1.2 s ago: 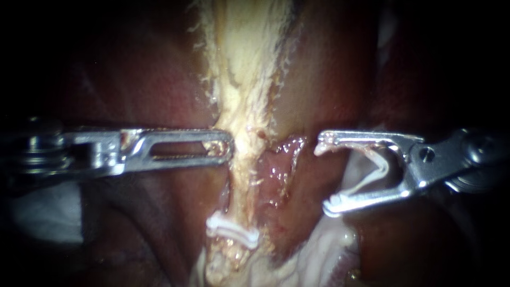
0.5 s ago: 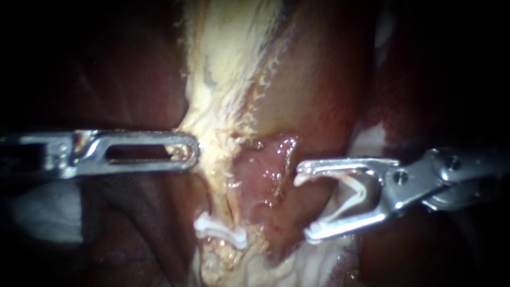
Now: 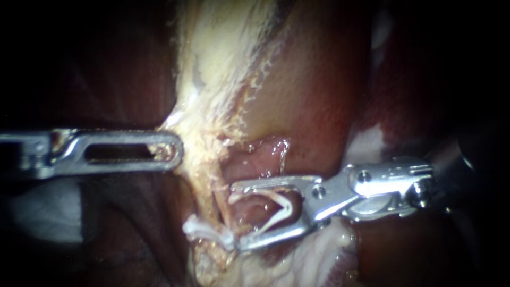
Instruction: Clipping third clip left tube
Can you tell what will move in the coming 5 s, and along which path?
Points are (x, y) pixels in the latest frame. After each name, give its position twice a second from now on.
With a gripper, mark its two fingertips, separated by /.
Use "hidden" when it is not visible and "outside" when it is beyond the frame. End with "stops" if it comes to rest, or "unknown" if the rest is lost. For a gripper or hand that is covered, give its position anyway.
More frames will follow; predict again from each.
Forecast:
white V-shaped surgical clip: (265, 214) (257, 215) (250, 217) (242, 219) (232, 221) (221, 215) (209, 219) (198, 224) (186, 228) (179, 230) (178, 218)
white locked surgical clip: (209, 232) (206, 232) (204, 232) (201, 232) (198, 230) (194, 232) (188, 235) (182, 238) (176, 242) (178, 242) (186, 238)
right gripper: (231, 187)/(237, 246) (223, 190)/(231, 249) (215, 193)/(224, 252) (207, 195)/(216, 253) (199, 196)/(206, 250) (200, 189)/(194, 247) (185, 195)/(184, 253) (169, 200)/(174, 258) (154, 206)/(164, 264) (147, 208)/(159, 267) (146, 196)/(156, 253)

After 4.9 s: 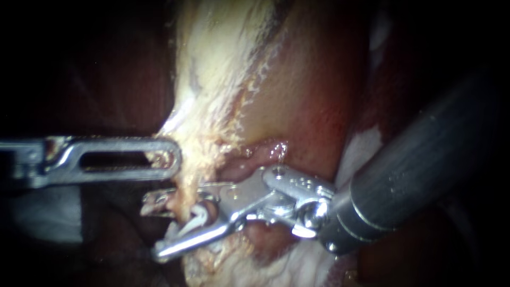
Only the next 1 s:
white V-shaped surgical clip: (176, 221) (185, 209) (192, 203)
white locked surgical clip: (182, 239) (202, 234) (205, 235)
right gripper: (144, 199)/(155, 256) (151, 187)/(160, 242) (157, 193)/(161, 222)

